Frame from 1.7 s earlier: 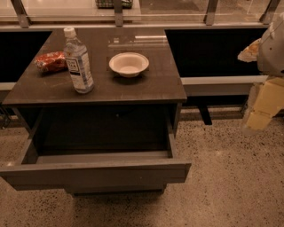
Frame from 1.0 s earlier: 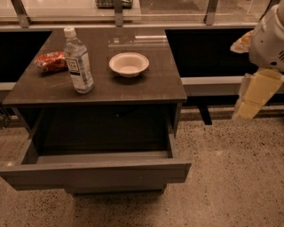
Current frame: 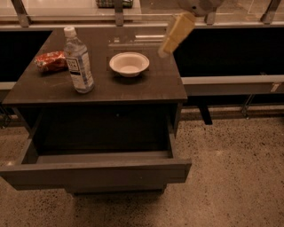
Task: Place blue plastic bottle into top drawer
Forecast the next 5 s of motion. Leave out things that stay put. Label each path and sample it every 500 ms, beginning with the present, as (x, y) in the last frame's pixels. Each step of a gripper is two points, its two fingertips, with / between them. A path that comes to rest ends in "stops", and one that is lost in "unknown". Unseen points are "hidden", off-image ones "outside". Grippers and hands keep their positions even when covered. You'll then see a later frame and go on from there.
clear plastic bottle with white cap: (78, 62) (78, 62) (78, 62) (78, 62) (78, 62) (78, 60) (79, 58) (75, 55) (66, 59) (62, 74) (61, 83)
robot gripper: (162, 54)/(161, 0) (138, 49)/(139, 0) (116, 52)/(123, 6) (96, 59)/(110, 14) (75, 67)/(96, 23) (71, 62)/(90, 29) (67, 56)/(83, 34) (61, 51)/(76, 35) (51, 58)/(68, 38) (45, 76)/(62, 51) (44, 86)/(60, 59)

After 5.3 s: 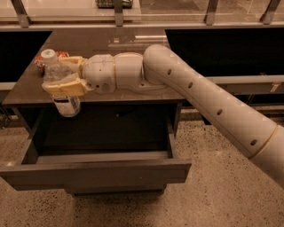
clear plastic bottle with white cap: (61, 85) (72, 111) (83, 132) (86, 134) (92, 136) (98, 137) (103, 137) (103, 139) (102, 140) (100, 145) (97, 146)
robot gripper: (43, 87)/(59, 60) (57, 112)/(73, 88) (70, 134)/(86, 112) (72, 137)/(88, 115) (78, 137)/(94, 116) (84, 138)/(100, 117) (91, 138)/(106, 119) (89, 140)/(104, 120) (88, 142)/(102, 121) (87, 150)/(101, 118) (89, 159)/(104, 113)

